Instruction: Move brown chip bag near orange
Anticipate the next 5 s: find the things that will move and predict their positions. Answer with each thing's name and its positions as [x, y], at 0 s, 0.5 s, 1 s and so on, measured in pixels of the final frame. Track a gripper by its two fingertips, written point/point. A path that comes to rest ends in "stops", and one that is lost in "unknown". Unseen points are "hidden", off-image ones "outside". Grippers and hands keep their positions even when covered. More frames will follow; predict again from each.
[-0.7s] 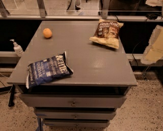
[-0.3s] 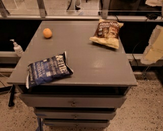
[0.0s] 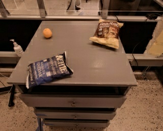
robot gripper: [147, 53]/[151, 0] [135, 34]/[141, 0] [128, 29]/[136, 4] [126, 32]/[135, 9] [123, 35]/[133, 15] [116, 39]/[126, 24] [109, 42]/[119, 30] [105, 43]/[114, 32] [101, 44]/[109, 35] [102, 44]/[107, 35] [103, 42]/[106, 34]

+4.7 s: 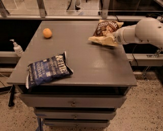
brown chip bag: [106, 33] [106, 32] [106, 31] [102, 30] [92, 30] [83, 29] [75, 29] [72, 30] [68, 31] [65, 31] [64, 32]
robot gripper: [102, 43]/[106, 34] [103, 41]/[106, 35] [103, 39]/[105, 35] [101, 37]/[102, 34] [91, 33]/[92, 30] [82, 29]/[83, 26] [74, 28]/[75, 25] [70, 29]/[71, 26] [67, 29]/[68, 26] [64, 30]/[65, 27] [64, 33]/[65, 26]

